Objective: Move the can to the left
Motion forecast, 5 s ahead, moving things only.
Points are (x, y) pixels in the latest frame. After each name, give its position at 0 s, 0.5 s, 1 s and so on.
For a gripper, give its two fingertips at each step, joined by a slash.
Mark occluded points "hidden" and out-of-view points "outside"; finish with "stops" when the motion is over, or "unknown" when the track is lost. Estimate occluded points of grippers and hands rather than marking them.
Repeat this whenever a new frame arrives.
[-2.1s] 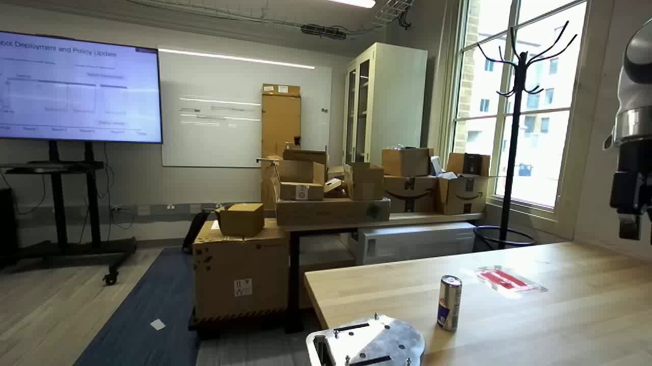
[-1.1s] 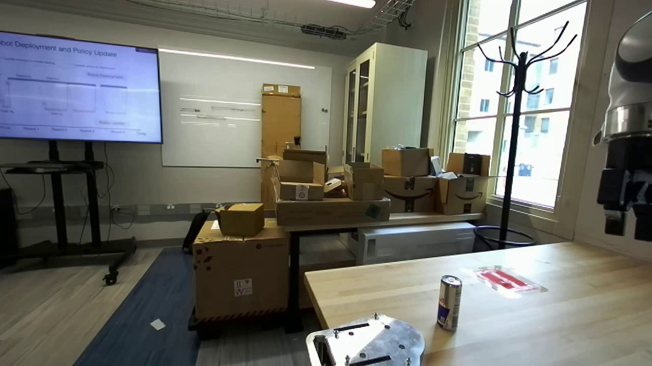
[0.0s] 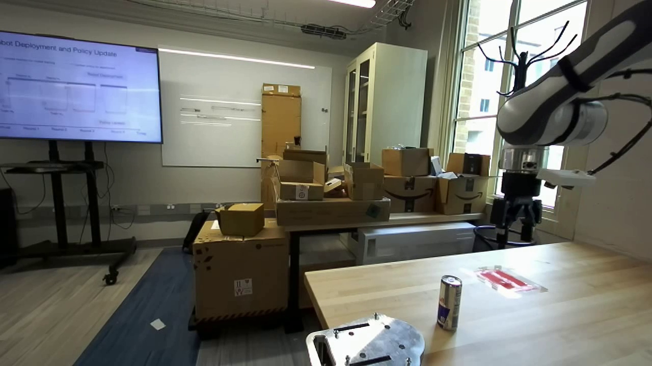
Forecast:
gripper: (525, 241)/(505, 244) (488, 247)/(470, 252) (472, 260)/(455, 266) (467, 269)/(450, 275) (468, 276)/(451, 283) (467, 280)/(451, 286) (465, 288)/(449, 294) (462, 286)/(447, 293) (463, 292)/(449, 298) (459, 293)/(445, 300) (456, 297)/(446, 303)

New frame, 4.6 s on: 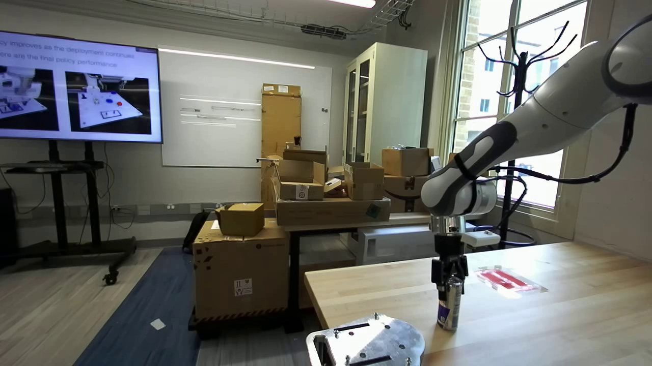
silver and blue drink can: (449, 303) (449, 304) (446, 296) (437, 293) (419, 301) (399, 313) (384, 318) (379, 315) stops
gripper: (459, 294)/(445, 301) (456, 298)/(446, 303) (455, 294)/(446, 299) (444, 280)/(438, 286) (421, 297)/(418, 307) (397, 308)/(395, 322) (388, 306)/(385, 319) (383, 305)/(379, 317) (388, 298)/(381, 316) (387, 274)/(380, 291) (430, 225)/(420, 235)

